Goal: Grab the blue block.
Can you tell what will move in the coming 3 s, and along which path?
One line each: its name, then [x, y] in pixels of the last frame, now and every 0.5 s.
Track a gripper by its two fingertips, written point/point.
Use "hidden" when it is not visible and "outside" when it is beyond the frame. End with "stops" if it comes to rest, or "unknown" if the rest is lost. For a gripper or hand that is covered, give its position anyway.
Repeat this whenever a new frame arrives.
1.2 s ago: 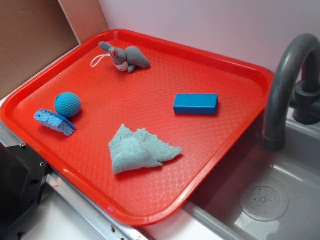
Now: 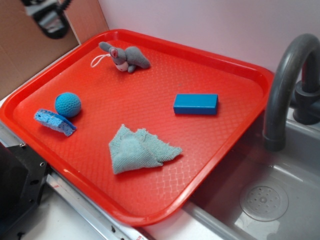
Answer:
blue rectangular block: [196, 104] [196, 104] [196, 104] [196, 104] [196, 105] [190, 106] [161, 71]
robot's right gripper: [62, 3]/[73, 27] [141, 24]/[146, 49] [178, 53]/[179, 80] [193, 81]/[192, 108] [203, 99]/[198, 127] [203, 103]/[201, 125] [163, 70]/[170, 86]

